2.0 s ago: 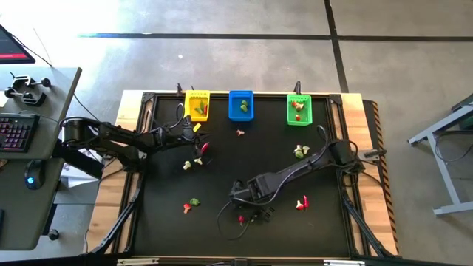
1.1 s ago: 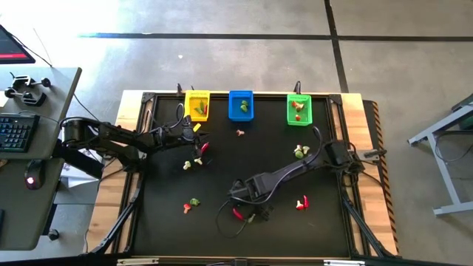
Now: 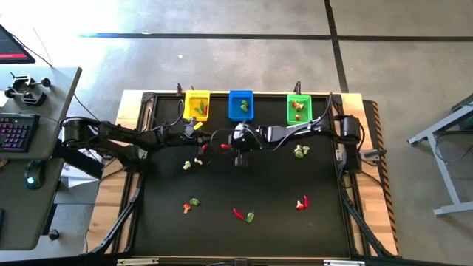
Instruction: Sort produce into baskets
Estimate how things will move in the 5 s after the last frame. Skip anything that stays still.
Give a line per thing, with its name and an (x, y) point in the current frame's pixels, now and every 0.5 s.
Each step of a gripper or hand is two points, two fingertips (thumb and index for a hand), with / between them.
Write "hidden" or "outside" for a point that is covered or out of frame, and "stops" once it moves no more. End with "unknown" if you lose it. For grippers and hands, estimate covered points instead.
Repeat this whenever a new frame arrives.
red chili pepper: (227, 146) (225, 141) (223, 138) (222, 139) (221, 137) (219, 132) (218, 127) (211, 116) hidden hidden (197, 114)
left gripper: (212, 134)/(212, 137) (215, 133)/(216, 140) (218, 134)/(219, 142) (220, 135)/(221, 143) (220, 134)/(220, 140) (219, 129)/(219, 134) (217, 125)/(217, 128) (208, 114)/(209, 117) (196, 110)/(198, 113) stops
right gripper: (230, 145)/(230, 149) (228, 140)/(228, 143) (226, 137)/(226, 141) (225, 137)/(225, 141) (225, 137)/(225, 141) (225, 135)/(225, 140) (225, 133)/(225, 140) (225, 132)/(225, 140) (225, 132)/(225, 140) (223, 134)/(223, 142) (213, 143)/(212, 156)

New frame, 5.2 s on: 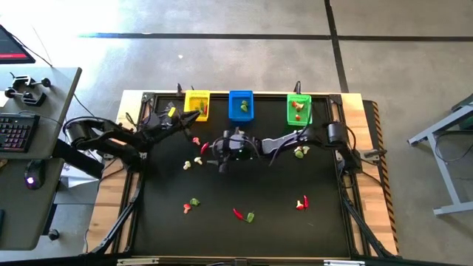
white mushroom: (198, 160) (198, 160) (198, 165) hidden hidden hidden hidden hidden (299, 105) stops
right gripper: (209, 147)/(208, 162) (197, 155)/(197, 168) (198, 162)/(199, 167) (225, 132)/(225, 137) (252, 108)/(253, 113) (284, 108)/(286, 112) (296, 112)/(299, 117) (295, 121)/(299, 127) (293, 129)/(299, 136) (293, 140)/(301, 145) (294, 144)/(300, 148)

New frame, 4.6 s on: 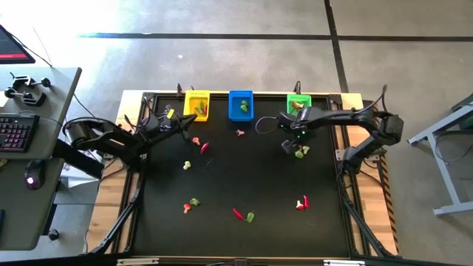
white mushroom: (298, 149) hidden hidden hidden hidden (303, 115) hidden hidden (303, 115) stops
right gripper: (293, 143)/(302, 147) (294, 144)/(300, 148) (296, 133)/(299, 136) (297, 109)/(301, 113) (294, 109)/(301, 114) (287, 110)/(293, 116) (282, 128)/(287, 134) (293, 163)/(300, 169) (301, 194)/(310, 198) stops

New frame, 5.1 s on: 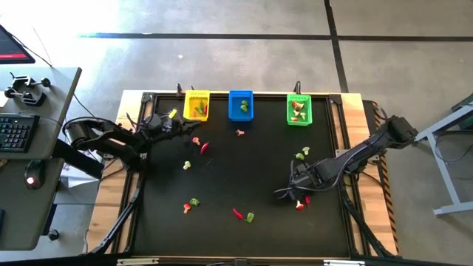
red chili pepper: (307, 199) hidden (235, 142) (231, 141) (229, 143) (226, 142) (226, 138) (217, 123) (203, 107) stops
left gripper: (201, 120)/(201, 123) (211, 137)/(211, 140) (220, 142)/(220, 146) (225, 139)/(224, 146) (229, 139)/(229, 147) (233, 141)/(233, 148) (230, 138)/(230, 141) (219, 123)/(219, 126) (202, 107)/(203, 110) stops
right gripper: (305, 195)/(309, 197) (268, 163)/(270, 166) (234, 137)/(234, 139) (231, 136)/(231, 138) (229, 137)/(229, 140) (226, 138)/(226, 140) (228, 135)/(228, 138) (231, 129)/(231, 132) stops

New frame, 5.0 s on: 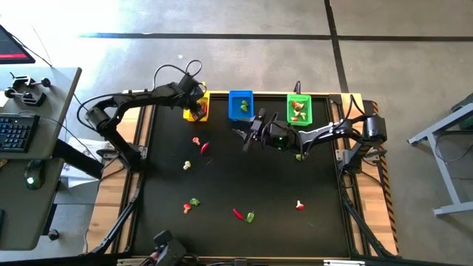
green bell pepper: (194, 202) (194, 202) (194, 202) (194, 202) (194, 202) (203, 185) (217, 158) (230, 131) (241, 106) (242, 113) (242, 113)
left gripper: (199, 105)/(205, 109) (202, 110)/(204, 116) (195, 149)/(192, 155) (195, 184)/(188, 189) (198, 197)/(190, 201) (206, 183)/(201, 188) (219, 155)/(216, 160) (231, 128)/(229, 134) (241, 103)/(239, 109) (242, 103)/(240, 112) (234, 103)/(232, 108)
right gripper: (232, 129)/(232, 131) (232, 129)/(232, 131) (236, 123)/(232, 132) (237, 123)/(233, 133) (238, 124)/(234, 134) (241, 121)/(237, 131) (247, 116)/(242, 126) (252, 109)/(247, 118) (259, 100)/(253, 108) stops
hand on the left: outside outside outside outside outside outside outside outside (198, 262)/(208, 253) (199, 259)/(210, 249) (197, 265)/(202, 262)

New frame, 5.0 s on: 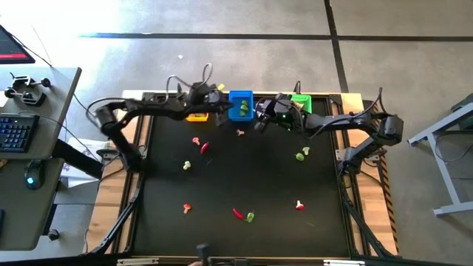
left gripper: (234, 103)/(232, 108) (217, 116)/(217, 119) (213, 123)/(213, 126) (209, 130)/(209, 132) (204, 131)/(204, 133) stops
right gripper: (259, 103)/(254, 110) (248, 121)/(245, 127) (242, 125)/(239, 131) (238, 129)/(235, 135) (239, 129)/(237, 135) (240, 130)/(238, 135) (241, 131)/(240, 135) (251, 126)/(251, 130) (296, 109)/(298, 112) (297, 107)/(302, 112) (294, 116)/(299, 121)

